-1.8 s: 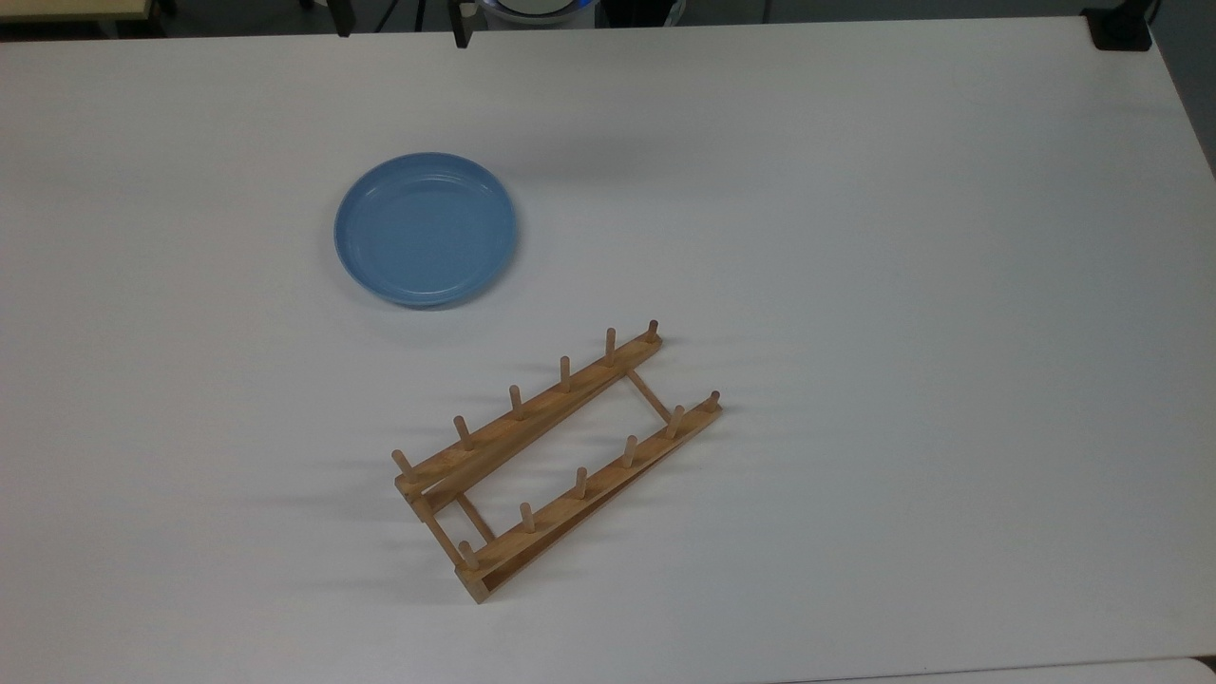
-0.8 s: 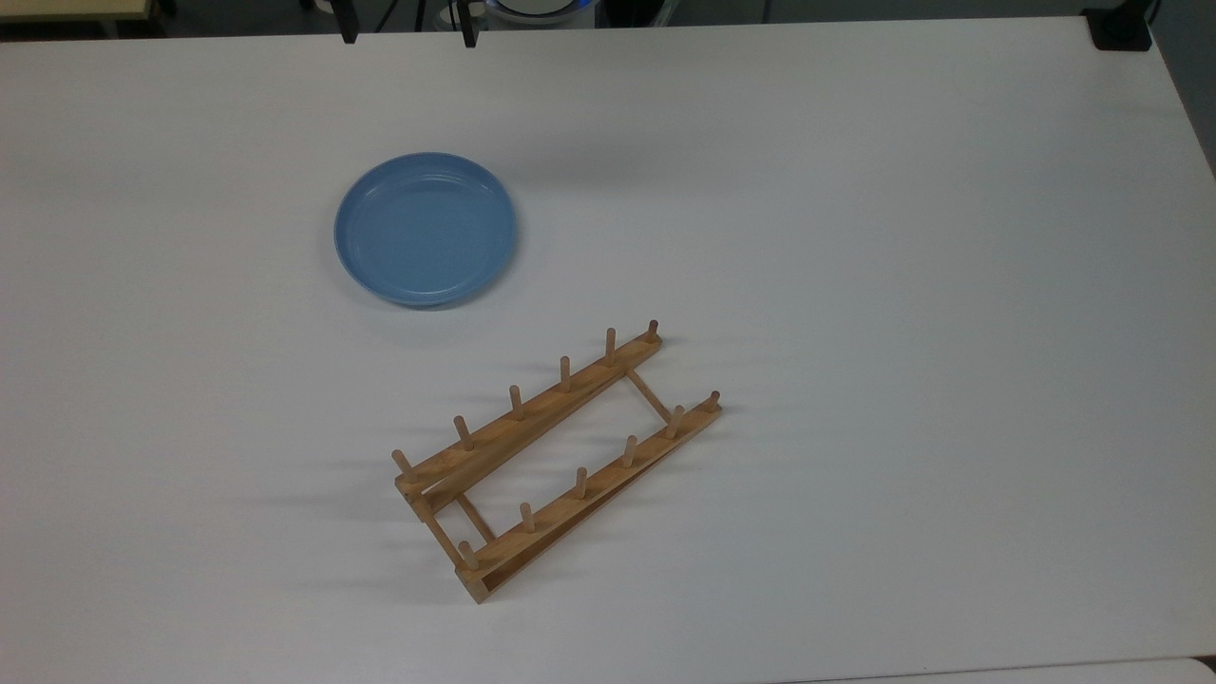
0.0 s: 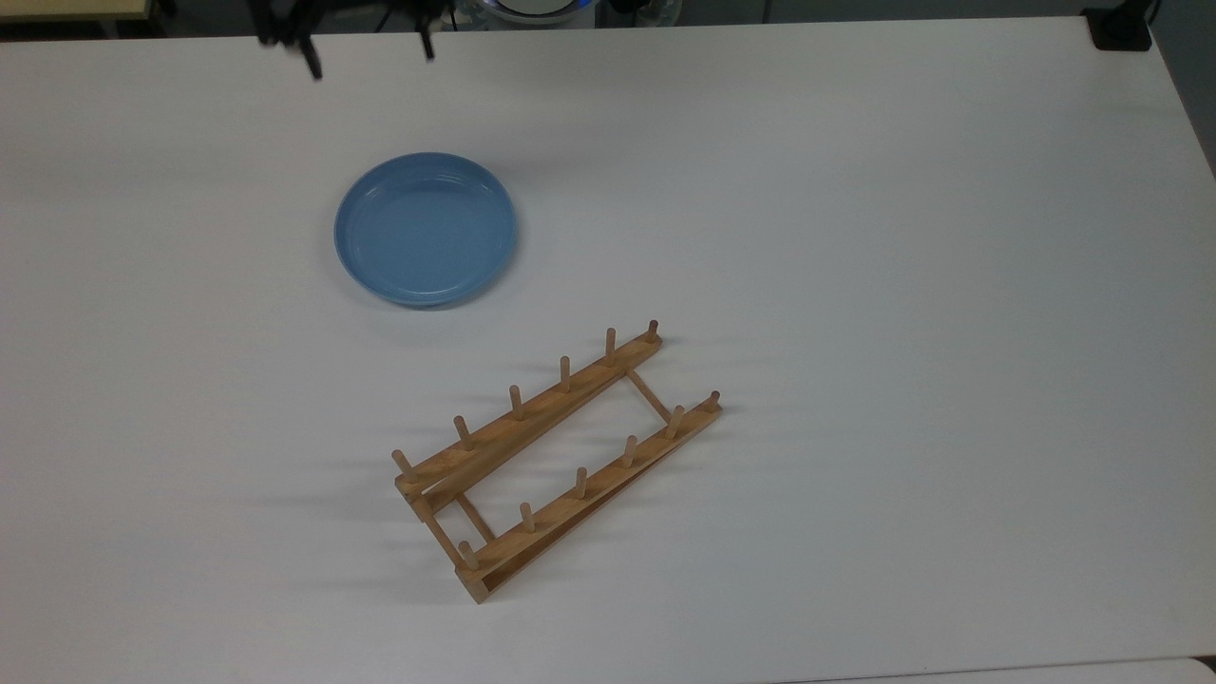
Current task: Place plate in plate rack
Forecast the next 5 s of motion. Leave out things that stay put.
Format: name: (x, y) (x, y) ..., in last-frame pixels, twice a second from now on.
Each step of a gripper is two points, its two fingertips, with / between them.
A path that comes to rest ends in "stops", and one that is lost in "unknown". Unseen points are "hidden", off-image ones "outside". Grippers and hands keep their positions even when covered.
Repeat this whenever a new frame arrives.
blue plate: (426, 230) (426, 230) (426, 230) (426, 230) (426, 230) (430, 251) (433, 274) stops
gripper: (323, 78)/(424, 63) (306, 162)/(397, 153) (283, 216)/(368, 211) (296, 244)/(375, 239) (323, 253)/(369, 251) (341, 260)/(352, 260) (337, 207)/(338, 207) (352, 196)/(357, 196) (316, 225)/(365, 226) (303, 265)/(375, 269) (333, 278)/(369, 279)

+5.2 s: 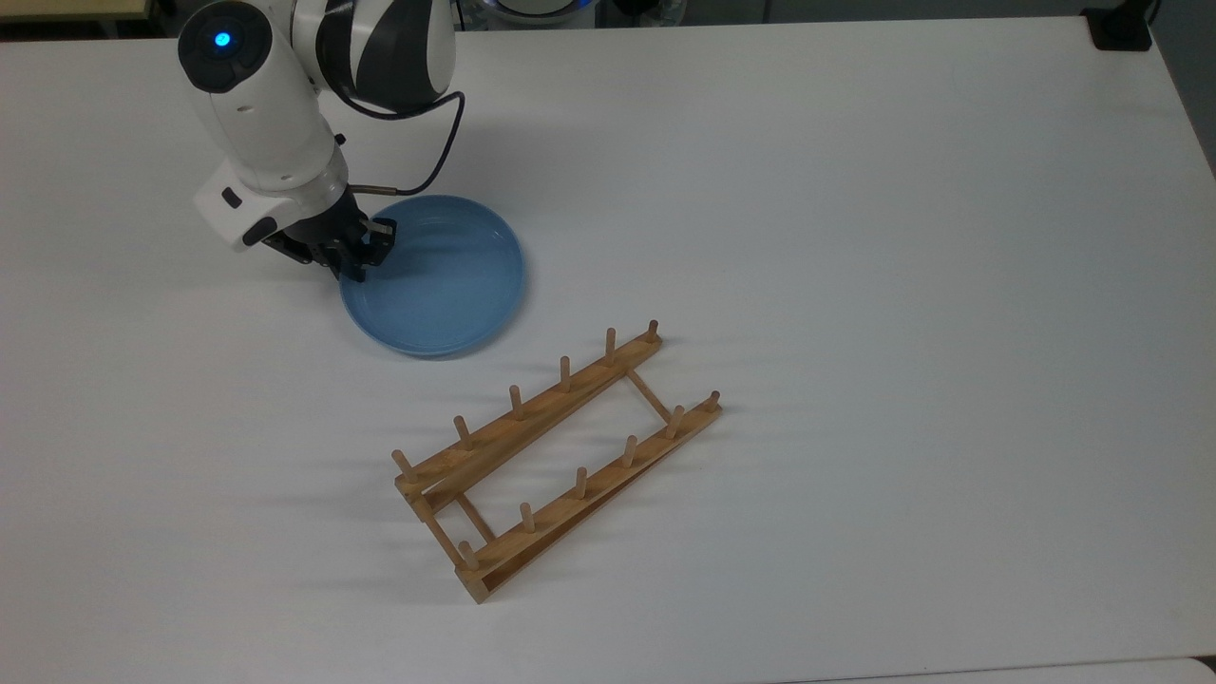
blue plate: (431, 276) (431, 276) (431, 276) (424, 274) (411, 269) (451, 234) (565, 255) (665, 307) (690, 335) (686, 354) (683, 360)
gripper: (344, 280)/(360, 280) (344, 279)/(356, 280) (341, 276)/(351, 276) (333, 269)/(341, 269) (317, 254)/(323, 255) (312, 209)/(319, 209) (463, 170)/(470, 173) (622, 234)/(628, 238) (638, 262)/(643, 266) (641, 290)/(645, 294) (644, 305)/(648, 308)

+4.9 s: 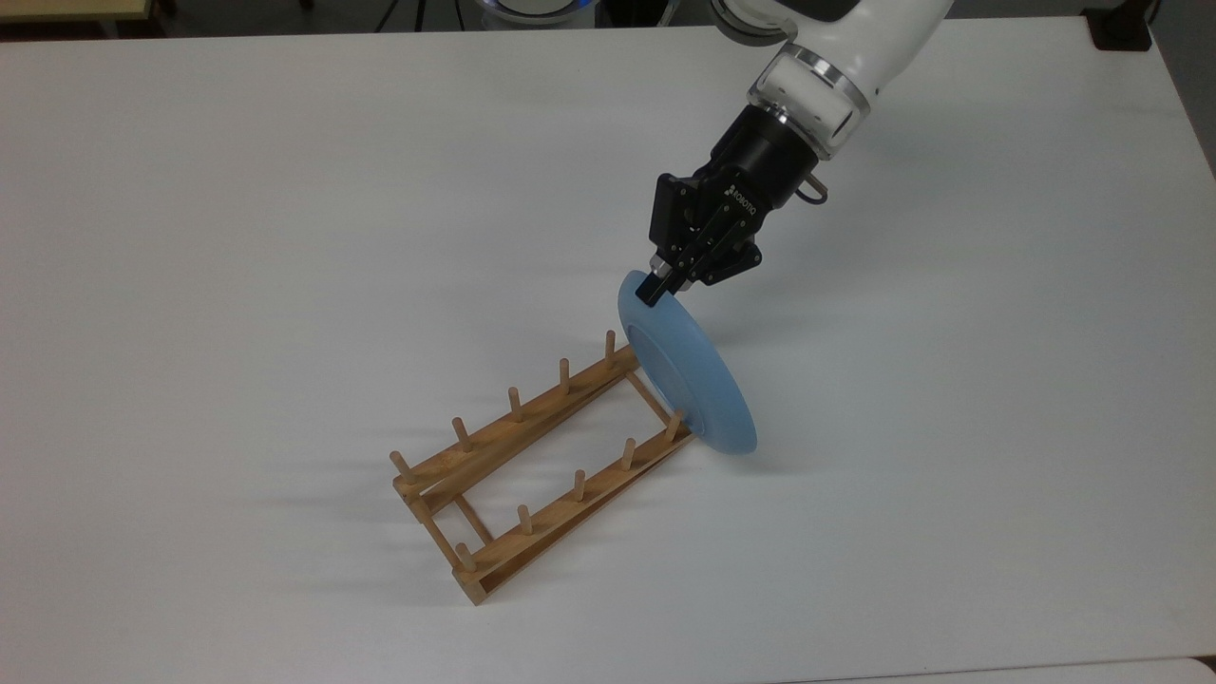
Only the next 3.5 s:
gripper: (645, 303)/(649, 306) (626, 303)/(642, 316) (590, 261)/(659, 315) (603, 173)/(692, 229) (597, 109)/(696, 141) (490, 52)/(582, 80) (403, 52)/(509, 56) (396, 54)/(504, 54)

